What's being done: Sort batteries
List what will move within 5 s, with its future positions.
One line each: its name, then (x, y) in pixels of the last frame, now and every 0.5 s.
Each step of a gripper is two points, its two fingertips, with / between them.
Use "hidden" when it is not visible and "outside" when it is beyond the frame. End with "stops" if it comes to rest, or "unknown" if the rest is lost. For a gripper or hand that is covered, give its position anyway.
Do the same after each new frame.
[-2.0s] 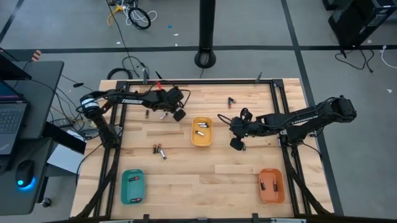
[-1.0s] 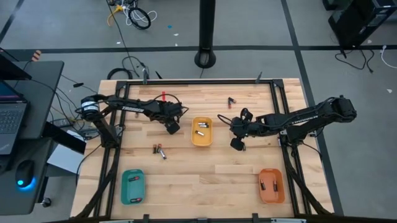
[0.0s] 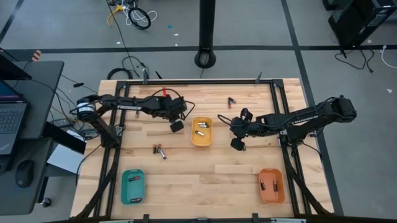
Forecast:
silver battery: (199, 133) (199, 133) (199, 133) hidden hidden hidden (199, 141) stops
robot's left gripper: (176, 113)/(177, 115) (196, 119)/(196, 121) (202, 130)/(202, 131) (201, 130)/(201, 132) (201, 131)/(200, 133) (210, 124)/(209, 126) (206, 122)/(206, 123) (191, 120)/(191, 122) stops
robot's right gripper: (230, 130)/(230, 130) (231, 128)/(231, 128) (232, 124)/(232, 124) (232, 120)/(232, 120) (232, 117)/(232, 117) (233, 111)/(233, 110) (233, 106)/(235, 103) (233, 104)/(234, 101) (233, 102)/(234, 101) (234, 102)/(235, 100) (237, 98)/(238, 96)

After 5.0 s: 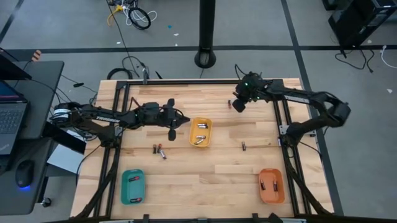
robot's right gripper: (237, 98)/(238, 96) (245, 129)/(246, 128) (260, 167)/(261, 165) (273, 181)/(274, 179) (273, 181)/(274, 178) (272, 180)/(274, 177) (271, 178)/(272, 178) (270, 144)/(270, 144) (274, 140)/(274, 140) stops

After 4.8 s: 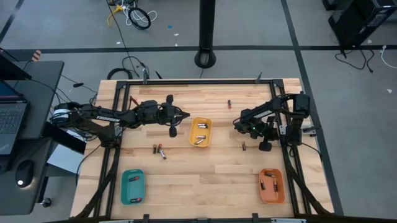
silver battery: (279, 141) (279, 141) (279, 141) (279, 141) (276, 140) (269, 139) (265, 139) hidden hidden hidden hidden
robot's right gripper: (278, 141)/(278, 141) (279, 139)/(279, 139) (279, 140)/(279, 140) (280, 140)/(280, 140) (276, 139)/(276, 139) (262, 139)/(262, 138) (260, 138)/(261, 138) (256, 138)/(262, 138) (259, 137)/(262, 137) (254, 134)/(256, 133) (218, 122)/(219, 121)

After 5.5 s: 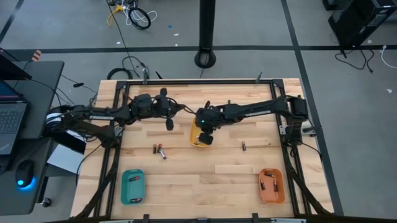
robot's left gripper: (186, 106)/(186, 107) (183, 106)/(183, 107) (183, 107)/(183, 108) (182, 108)/(182, 109) (181, 111)/(181, 111) (175, 125)/(175, 125) (159, 140)/(159, 140) (160, 145)/(161, 146) stops
robot's right gripper: (202, 130)/(203, 128) (204, 131)/(204, 129) (204, 131)/(204, 129) (203, 131)/(204, 129) (202, 132)/(203, 129) (209, 128)/(209, 127) (218, 133)/(218, 132) stops

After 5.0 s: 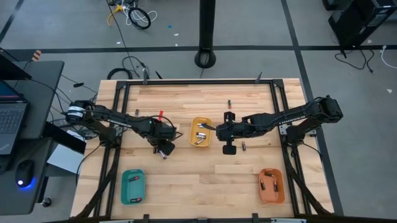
black and copper battery: (154, 149) (154, 149) (154, 149) (153, 149) (149, 148) (144, 148) (143, 148) hidden (146, 148) (148, 149) (149, 149)
robot's left gripper: (159, 144)/(162, 146) (159, 143)/(161, 146) (159, 143)/(162, 146) (158, 144)/(161, 146) (158, 146)/(160, 148) (167, 140)/(168, 142) (163, 147)/(163, 149) (143, 176)/(143, 178) (139, 187)/(139, 189) (138, 185)/(138, 189) (142, 184)/(142, 185)

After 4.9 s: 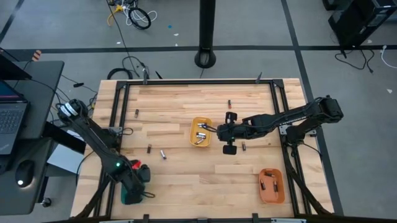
robot's left gripper: (138, 186)/(138, 189) (164, 161)/(164, 161) (187, 138)/(187, 138) (188, 128)/(188, 128) (188, 127)/(188, 127) (188, 126)/(188, 126) (188, 124)/(188, 124) (188, 124)/(188, 124) (187, 124)/(187, 124) (187, 125)/(187, 125) (187, 127)/(187, 127)
robot's right gripper: (219, 135)/(219, 133) (232, 136)/(232, 136) (242, 144)/(244, 143) (244, 147)/(249, 144) (245, 148)/(249, 145) (248, 147)/(249, 145) (250, 162)/(251, 160) (272, 182)/(273, 180) (270, 183)/(271, 181) (270, 181)/(271, 179) (270, 188)/(273, 182)

